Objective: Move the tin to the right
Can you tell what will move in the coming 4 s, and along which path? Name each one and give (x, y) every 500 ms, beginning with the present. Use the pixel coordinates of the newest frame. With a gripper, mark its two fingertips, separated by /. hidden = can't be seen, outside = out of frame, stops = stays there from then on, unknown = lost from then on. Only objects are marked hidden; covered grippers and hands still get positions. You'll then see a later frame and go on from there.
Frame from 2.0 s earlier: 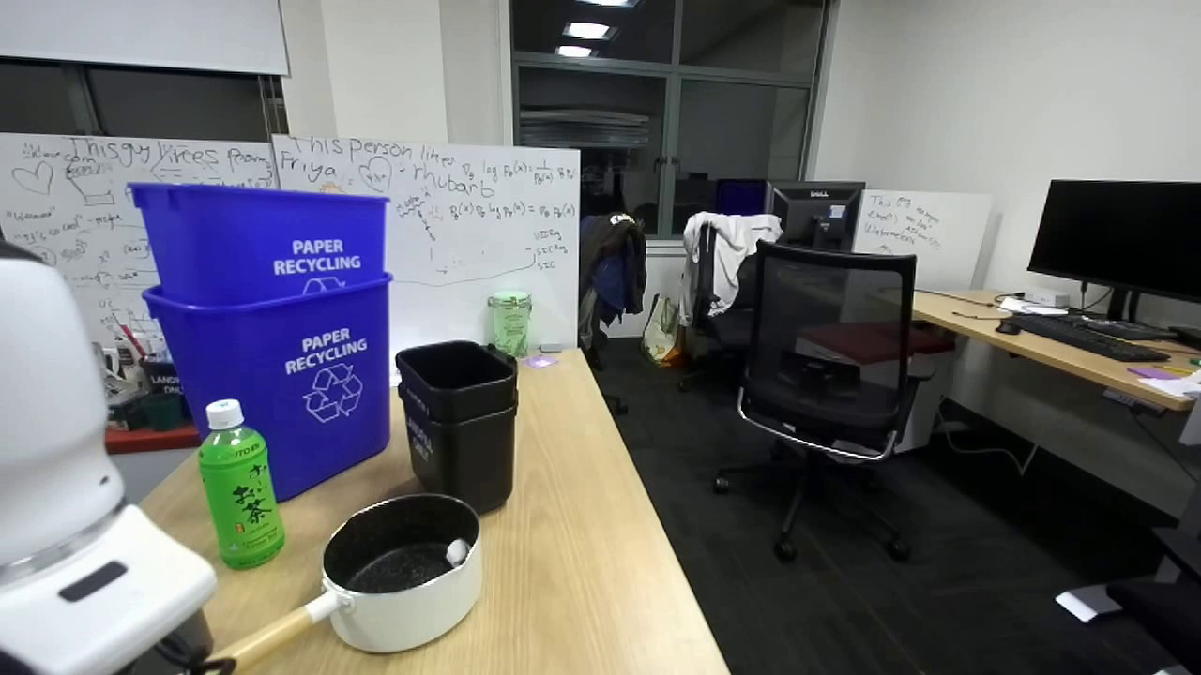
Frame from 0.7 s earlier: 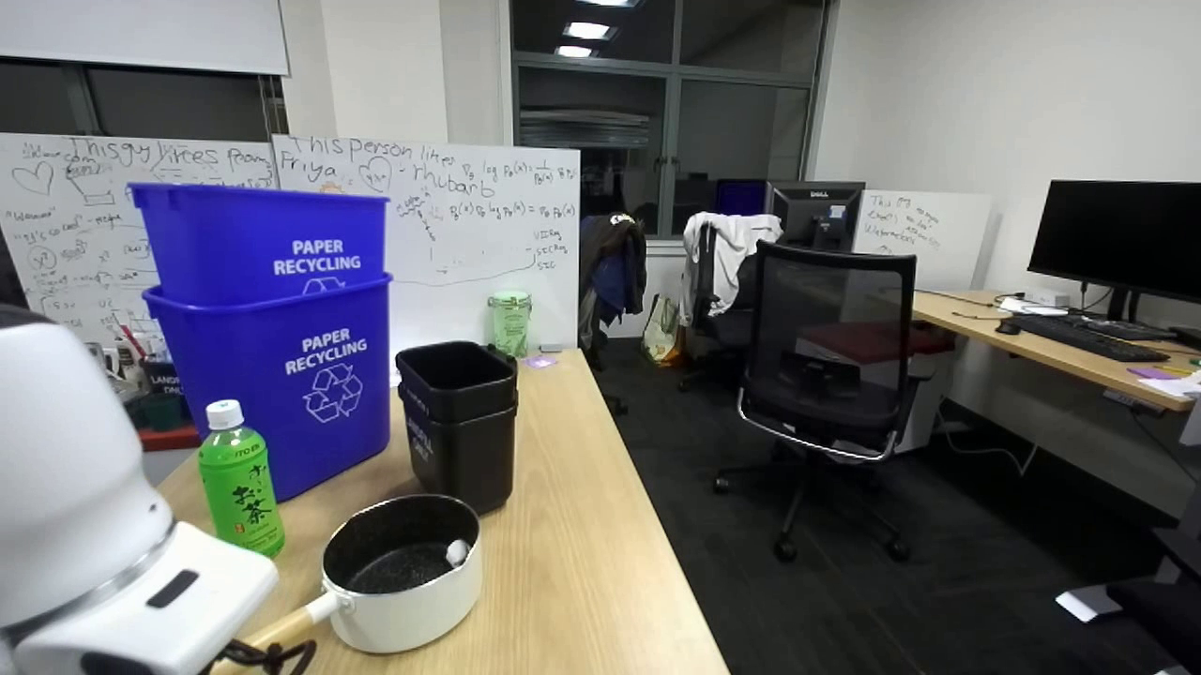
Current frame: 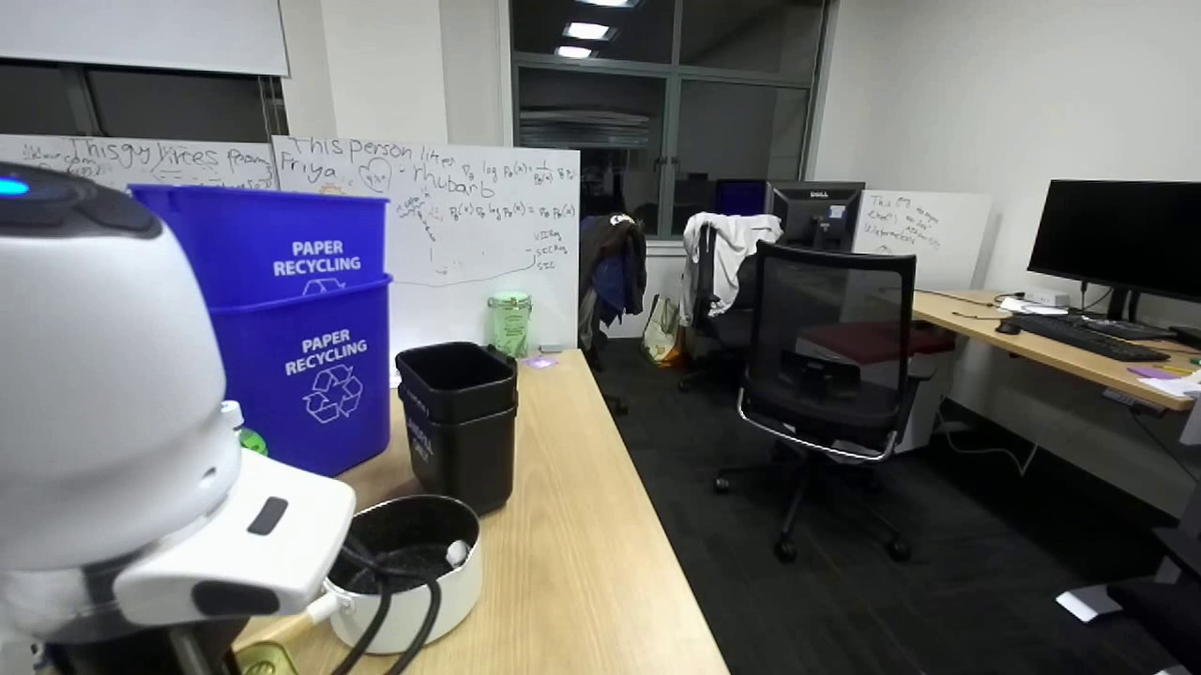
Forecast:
small yellow-green tin: (261, 668) hidden hidden hidden hidden hidden hidden hidden (518, 607)
robot gripper: (236, 649)/(261, 673) outside outside outside outside (447, 624)/(525, 615) (472, 647)/(547, 620) (478, 631)/(552, 602) (482, 619)/(555, 589)

